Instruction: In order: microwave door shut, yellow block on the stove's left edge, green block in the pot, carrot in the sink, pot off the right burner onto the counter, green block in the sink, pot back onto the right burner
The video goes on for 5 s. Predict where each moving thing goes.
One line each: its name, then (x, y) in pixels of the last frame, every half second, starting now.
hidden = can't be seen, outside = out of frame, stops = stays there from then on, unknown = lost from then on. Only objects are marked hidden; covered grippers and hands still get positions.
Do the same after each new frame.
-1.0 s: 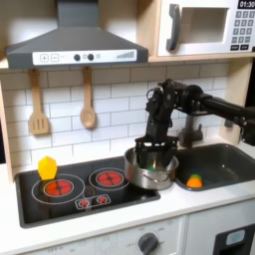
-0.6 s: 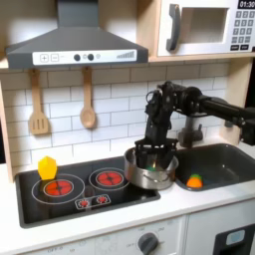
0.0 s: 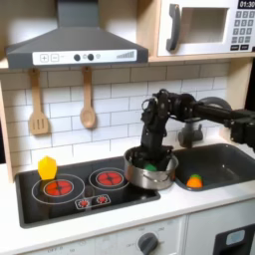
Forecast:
green block: (150, 174) (151, 173) (153, 170) (157, 156) (169, 138) (188, 138) (197, 151) (199, 174) stops
gripper: (149, 172) (148, 174) (150, 168) (154, 153) (168, 136) (187, 135) (198, 141) (193, 137) (182, 136) (167, 145) (156, 151)

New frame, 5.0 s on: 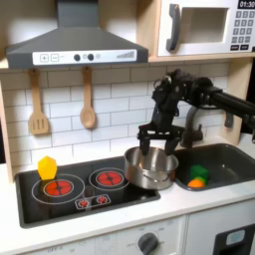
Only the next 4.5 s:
steel pot: (151, 168) (151, 168) (151, 168) (146, 170) (141, 173) (136, 175) (129, 177) (122, 179) (116, 178) (107, 178)
gripper: (156, 151) (152, 160) (149, 164) (142, 170) (134, 172) (127, 172) (118, 174) (112, 177) (106, 179) (99, 180)

